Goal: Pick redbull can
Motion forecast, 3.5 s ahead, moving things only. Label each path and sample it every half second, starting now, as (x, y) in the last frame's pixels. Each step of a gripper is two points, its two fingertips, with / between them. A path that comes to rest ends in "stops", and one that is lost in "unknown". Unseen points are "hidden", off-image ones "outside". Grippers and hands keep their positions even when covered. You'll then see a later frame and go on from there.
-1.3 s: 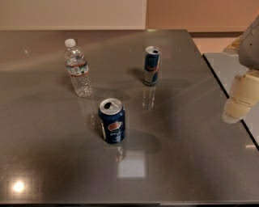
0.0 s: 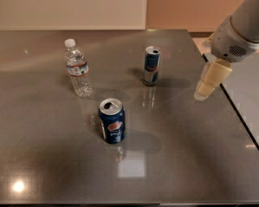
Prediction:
Red Bull can: (152, 66) (152, 66) (152, 66) (152, 66) (152, 66) (152, 63) (152, 60) (151, 55)
robot gripper: (199, 97)/(204, 44) (185, 85)/(194, 41) (172, 76)/(185, 39) (161, 71)/(173, 38) (152, 70)/(163, 39) (150, 64)/(159, 40) (149, 58)/(155, 41) (148, 51)/(152, 38)

